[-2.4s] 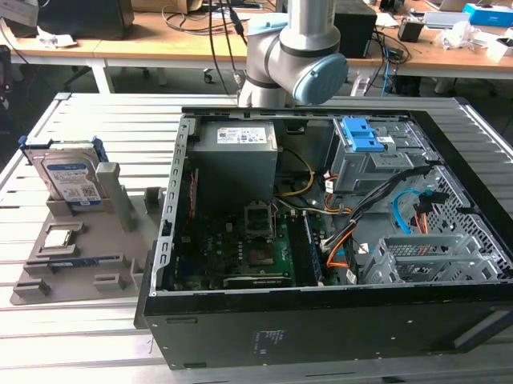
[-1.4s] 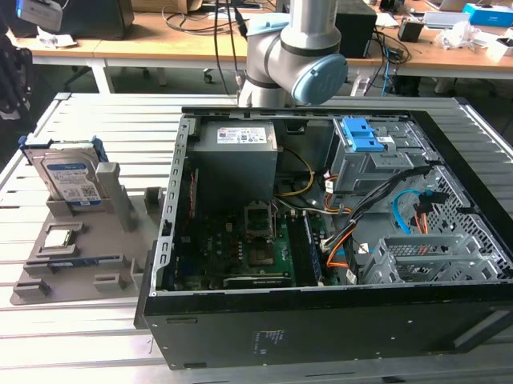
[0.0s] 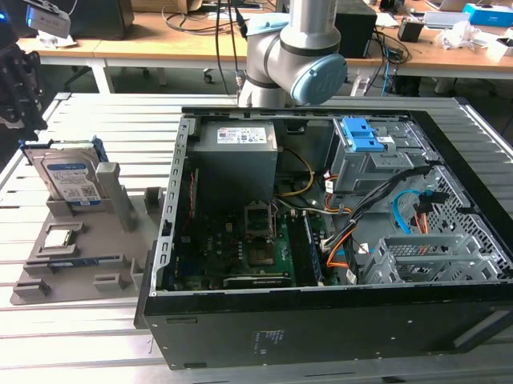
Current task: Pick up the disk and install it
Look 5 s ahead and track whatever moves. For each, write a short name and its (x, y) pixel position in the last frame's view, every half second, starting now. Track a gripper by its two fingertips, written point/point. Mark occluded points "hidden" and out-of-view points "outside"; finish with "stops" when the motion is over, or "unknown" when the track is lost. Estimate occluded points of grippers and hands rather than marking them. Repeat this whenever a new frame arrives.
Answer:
black robot gripper: (18, 145)/(42, 125) (24, 145)/(47, 124) (30, 148)/(50, 127) (35, 153)/(53, 134) (39, 157)/(57, 142) (44, 161)/(60, 149) (48, 166)/(62, 154) (52, 170)/(64, 158) (54, 173)/(66, 161) stops

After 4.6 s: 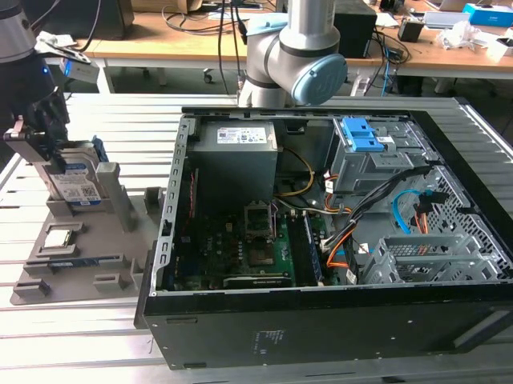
hard disk in blue caddy: (71, 174) (71, 174) (72, 173) (72, 171) (72, 171) (72, 171) (72, 169) (70, 165) (68, 160) (67, 156) (65, 152)
black robot gripper: (56, 173)/(67, 161) (57, 173)/(67, 162) (58, 172)/(65, 163) (59, 170)/(64, 164) (59, 170)/(64, 164) (59, 170)/(64, 164) (58, 168)/(63, 162) (56, 164)/(61, 158) (53, 159)/(59, 153) (51, 154)/(57, 148) (49, 150)/(55, 144)

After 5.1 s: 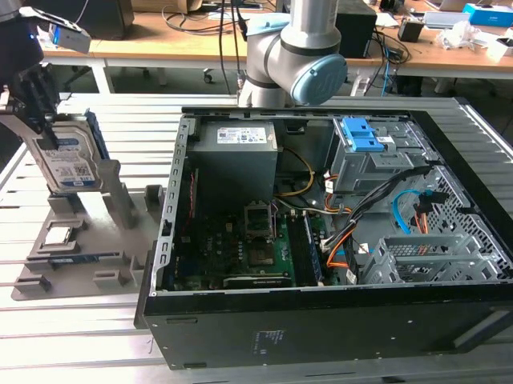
hard disk in blue caddy: (65, 151) (63, 146) (61, 140) (59, 136) (58, 133) (55, 127) (54, 122) (51, 116) (49, 111) (46, 106) (45, 102)
black robot gripper: (49, 150)/(54, 143) (46, 143)/(52, 137) (43, 137)/(49, 130) (40, 131)/(47, 125) (38, 128)/(45, 122) (35, 122)/(41, 116) (32, 117)/(38, 110) (29, 110)/(35, 104) (26, 105)/(33, 98) (22, 98)/(30, 92) (20, 94)/(28, 87)

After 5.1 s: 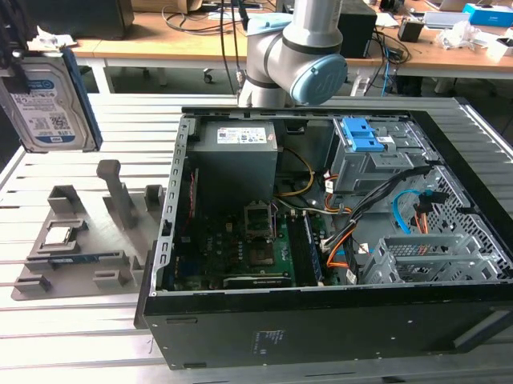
hard disk in blue caddy: (45, 101) (42, 95) (40, 89) (38, 84) (36, 79) (34, 74) (31, 67) (28, 61) (25, 54) (22, 47) (20, 41)
black robot gripper: (20, 93)/(27, 86) (16, 87)/(23, 80) (13, 81)/(20, 75) (10, 76)/(18, 70) (7, 70)/(15, 64) (4, 64)/(12, 59) (2, 57)/(8, 51) (0, 50)/(4, 44) outside outside outside

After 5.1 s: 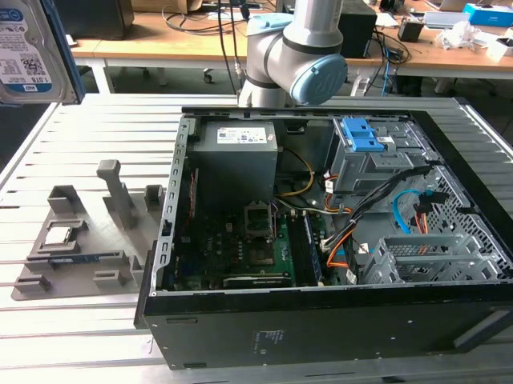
hard disk in blue caddy: (19, 39) (17, 34) (16, 29) (19, 29) (22, 28) (30, 28) (47, 29) (66, 30) (82, 30) (100, 31) (123, 31)
black robot gripper: outside outside outside outside outside outside (12, 12)/(21, 8) (33, 14)/(41, 10) (51, 14)/(58, 10) (72, 15)/(79, 11) (98, 15)/(104, 11)

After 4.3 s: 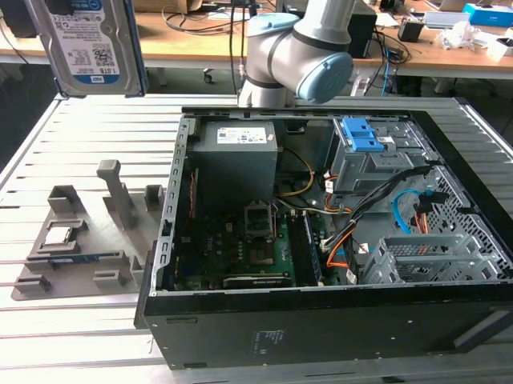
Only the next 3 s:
hard disk in blue caddy: (91, 30) (114, 31) (137, 31) (159, 31) (183, 31) (206, 31) (230, 31)
black robot gripper: (62, 14)/(69, 10) (88, 15)/(94, 11) (114, 16)/(119, 12) (140, 17)/(145, 13) (166, 17)/(169, 13) (191, 18)/(194, 14) (217, 18)/(219, 14)

